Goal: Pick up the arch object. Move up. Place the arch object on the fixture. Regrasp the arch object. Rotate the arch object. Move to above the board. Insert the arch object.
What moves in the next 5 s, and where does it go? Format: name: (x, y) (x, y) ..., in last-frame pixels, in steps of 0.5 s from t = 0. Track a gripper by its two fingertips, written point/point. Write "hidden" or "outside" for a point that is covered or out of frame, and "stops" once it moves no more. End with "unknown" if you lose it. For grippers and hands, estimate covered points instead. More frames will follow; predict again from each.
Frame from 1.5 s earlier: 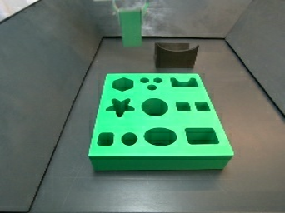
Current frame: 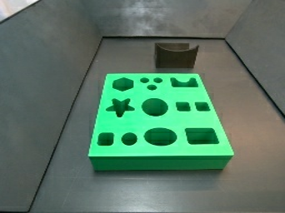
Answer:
green arch block: hidden hidden hidden hidden hidden (176, 19) (181, 32) (186, 45) (187, 56) (188, 62) (187, 60)
gripper: outside outside outside outside outside (190, 12)/(171, 13) (193, 39)/(176, 40) (192, 39)/(175, 41) (192, 56)/(176, 57) (195, 59)/(179, 60) (193, 58)/(177, 59)

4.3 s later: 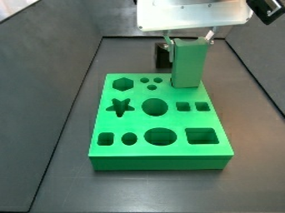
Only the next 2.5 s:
green arch block: (188, 63) (187, 61) (188, 59) (187, 61) (187, 70) (186, 82)
gripper: (196, 59)/(179, 61) (193, 58)/(177, 59) (194, 55)/(178, 57) (193, 58)/(177, 59) (193, 64)/(177, 65) (193, 79)/(178, 79)

